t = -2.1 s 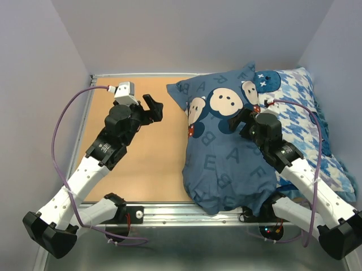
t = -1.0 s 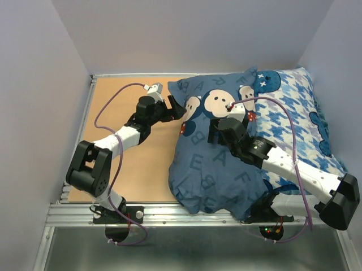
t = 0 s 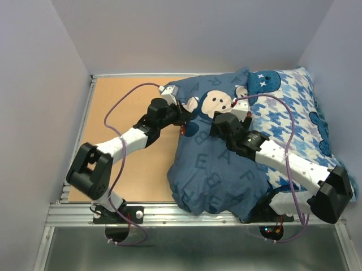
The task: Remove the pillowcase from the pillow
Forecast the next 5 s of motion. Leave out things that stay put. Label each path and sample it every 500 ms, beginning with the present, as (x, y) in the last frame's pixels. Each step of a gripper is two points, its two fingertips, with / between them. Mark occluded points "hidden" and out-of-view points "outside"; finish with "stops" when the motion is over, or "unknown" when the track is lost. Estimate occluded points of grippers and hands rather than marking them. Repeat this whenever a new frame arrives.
blue letter-print pillowcase: (216, 147) (173, 156) (178, 150) (168, 134) (152, 128) (151, 131) (153, 127) (156, 120) stops
robot's left gripper: (193, 114)/(193, 114) (173, 118)/(173, 118) (176, 99)/(176, 99) (170, 94)/(170, 94) (164, 99)/(164, 99) (170, 95)/(175, 92) (169, 75)/(182, 71) (172, 113)/(184, 112) (177, 122)/(187, 121) (182, 121)/(182, 121) (167, 110)/(167, 110)
robot's right gripper: (216, 125)/(236, 128) (194, 120)/(210, 121) (167, 150)/(175, 146) (184, 141)/(197, 141) (202, 114)/(218, 116) (181, 131)/(198, 128) (197, 141)/(204, 141) (210, 111)/(213, 112) (202, 116)/(217, 119) (199, 145)/(203, 146) (210, 158)/(212, 159)

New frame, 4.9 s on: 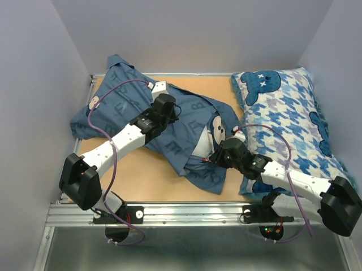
robot's left gripper: (173, 112)/(173, 112) (199, 121)/(207, 123) (199, 148)/(213, 151) (188, 139)/(205, 142) (189, 137)/(206, 142) (197, 140)/(214, 147) (198, 140)/(217, 146) (191, 135)/(209, 142) (200, 136)/(200, 136) (202, 130)/(202, 130) (198, 108)/(198, 108)
robot's right gripper: (210, 158)/(214, 159) (201, 159)/(201, 159) (205, 157)/(205, 157) (206, 158)/(206, 158) (208, 158)/(208, 158) (209, 159)/(209, 159) (209, 158)/(209, 158) (211, 158)/(211, 158) (208, 156)/(215, 160) (207, 156)/(207, 156) (208, 152)/(208, 152)

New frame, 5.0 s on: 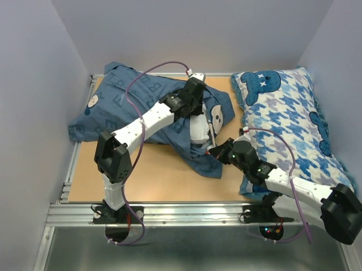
blue letter-print pillowcase: (154, 115) (155, 117) (153, 121) (151, 122) (148, 123) (145, 123) (142, 123) (145, 122) (151, 126) (154, 127) (158, 129)
white pillow: (150, 112) (150, 114) (147, 119) (148, 120) (150, 123) (152, 124) (152, 123) (155, 122) (160, 125) (163, 127) (168, 127)
robot's left gripper: (198, 109)/(198, 109) (189, 115)/(189, 115) (186, 132)/(186, 132) (188, 133)/(188, 133) (180, 134)/(180, 134) (172, 137)/(172, 137) (172, 128)/(172, 128) (183, 121)/(183, 121) (204, 127)/(204, 127) (213, 138)/(213, 138) (217, 135)/(218, 135)
robot's right gripper: (208, 152)/(208, 152) (208, 149)/(208, 149) (204, 137)/(215, 138) (202, 130)/(209, 130) (229, 115)/(229, 115) (215, 116)/(215, 117) (203, 105)/(212, 111) (223, 93)/(232, 101) (214, 126)/(222, 133) (211, 134)/(216, 143) (217, 132)/(217, 132)

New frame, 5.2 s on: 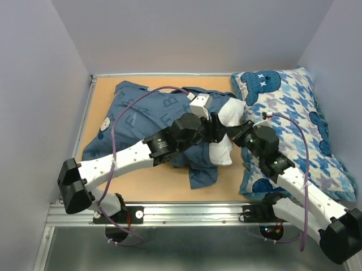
blue letter-print pillowcase: (161, 130) (159, 130) (159, 130) (156, 127) (152, 123) (145, 119) (180, 113) (203, 113) (194, 116) (191, 116) (189, 116)
white pillow: (170, 126) (170, 126) (170, 126) (171, 123) (173, 120) (179, 112) (192, 86) (199, 78) (185, 85) (173, 97) (170, 100)
robot's left gripper: (218, 126)/(228, 129) (161, 111)/(178, 106) (154, 124)/(173, 117) (160, 116)/(160, 116) (141, 104)/(141, 104) (119, 101)/(119, 101) (152, 102)/(152, 102) (174, 120)/(180, 118) (134, 82)/(151, 74) (150, 51)/(174, 45) (135, 67)/(159, 61)
robot's right gripper: (222, 129)/(222, 129) (223, 131)/(223, 131) (223, 133)/(223, 133) (223, 131)/(223, 131) (220, 124)/(220, 124) (223, 109)/(223, 109) (223, 59)/(223, 59) (199, 42)/(199, 42) (178, 60)/(178, 60) (157, 83)/(157, 83) (153, 90)/(153, 90)

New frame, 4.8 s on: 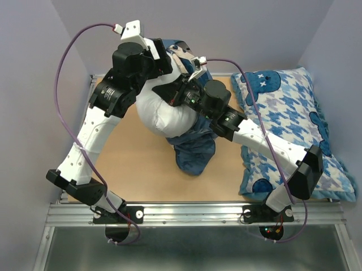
blue letter-print pillowcase: (189, 116) (188, 116) (188, 116) (195, 112) (214, 115) (217, 116) (222, 114) (222, 118) (205, 127) (203, 131) (203, 132)
white pillow: (171, 99) (169, 100) (169, 100) (170, 101) (181, 110) (184, 118) (184, 119) (179, 116) (157, 108) (154, 113) (156, 116)
robot's left gripper: (146, 63)/(169, 58) (126, 75)/(149, 67) (135, 73)/(155, 68) (154, 74)/(154, 74) (156, 84)/(158, 85) (158, 97)/(160, 97) (153, 100)/(155, 101) (142, 97)/(145, 97) (115, 81)/(117, 81) (105, 79)/(123, 71) (117, 120)/(131, 106)
robot's right gripper: (155, 87)/(155, 87) (152, 90)/(152, 90) (150, 92)/(150, 92) (142, 98)/(148, 97) (168, 78)/(189, 73) (168, 68)/(188, 64) (198, 65)/(198, 65) (215, 75)/(215, 75) (212, 93)/(212, 93) (208, 96)/(208, 96) (208, 96)/(208, 96)

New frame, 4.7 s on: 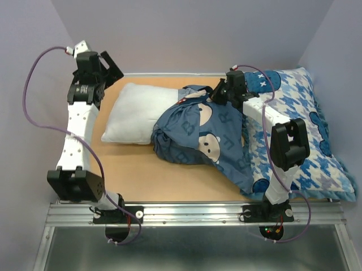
blue letter-print pillowcase: (204, 132) (203, 132) (202, 131) (198, 132) (198, 132) (197, 132) (190, 129) (176, 122) (180, 118) (185, 109) (185, 108)
white pillow: (155, 116) (157, 115) (158, 114) (157, 113) (157, 113) (157, 113) (151, 113) (140, 115) (139, 114) (138, 108) (140, 107)
robot's left gripper: (102, 82)/(119, 71) (126, 131)/(138, 116) (140, 122)/(149, 110) (143, 113)/(143, 113) (142, 113)/(142, 113) (142, 112)/(142, 112) (127, 102)/(127, 102) (115, 96)/(115, 96) (109, 87)/(109, 87) (105, 84)/(105, 84) (113, 88)/(113, 88)
robot's right gripper: (208, 96)/(208, 96) (208, 96)/(208, 96) (205, 98)/(205, 98) (194, 95)/(208, 97) (186, 119)/(203, 115) (185, 154)/(198, 149) (205, 143)/(205, 143) (219, 134)/(219, 134) (232, 113)/(232, 113) (244, 100)/(244, 100) (218, 109)/(218, 109)

